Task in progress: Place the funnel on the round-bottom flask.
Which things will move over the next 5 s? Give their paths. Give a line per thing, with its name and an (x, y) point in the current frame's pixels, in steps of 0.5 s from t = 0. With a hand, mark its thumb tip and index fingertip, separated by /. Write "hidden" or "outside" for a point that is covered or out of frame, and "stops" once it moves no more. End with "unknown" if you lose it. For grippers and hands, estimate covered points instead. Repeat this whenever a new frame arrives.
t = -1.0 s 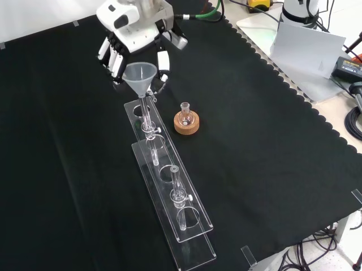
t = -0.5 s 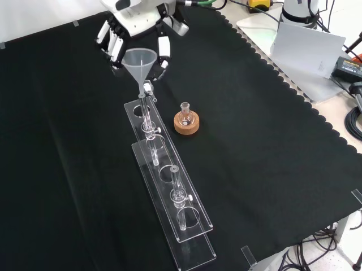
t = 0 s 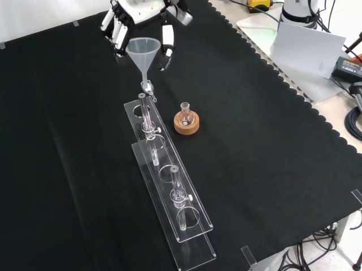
translucent plastic funnel: (144, 54) (151, 44) (166, 44) (176, 52) (182, 60) (183, 67) (182, 72) (180, 74) (179, 75) (179, 77) (179, 80)
white five-fingered robot hand: (162, 69)/(121, 62) (169, 59)/(130, 51) (184, 58)/(145, 50) (193, 65)/(155, 59) (197, 72)/(161, 69) (199, 78)/(164, 75) (197, 84)/(163, 81) (195, 86)/(161, 83) (194, 86)/(160, 85) (194, 88)/(160, 87) (194, 91)/(161, 90)

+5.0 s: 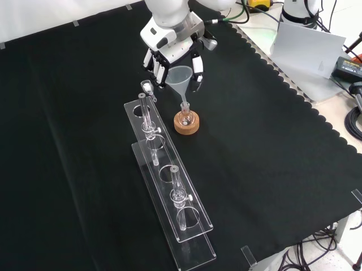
translucent plastic funnel: (179, 80) (180, 85) (183, 93) (186, 91) (190, 90) (193, 89) (196, 89) (200, 92) (201, 94) stops
small glass round-bottom flask: (186, 115) (186, 115) (187, 116) (190, 116) (194, 116) (197, 116) (198, 117) stops
cork ring stand: (187, 123) (187, 123) (188, 123) (191, 123) (193, 123) (196, 124) (197, 124) stops
white five-fingered robot hand: (194, 91)/(161, 90) (194, 95)/(162, 94) (196, 103)/(166, 102) (199, 102)/(168, 100) (203, 102)/(171, 99) (206, 100)/(173, 98) (208, 102)/(174, 97) (212, 104)/(180, 98) (214, 108)/(182, 101) (215, 111)/(183, 104) (215, 110)/(183, 104)

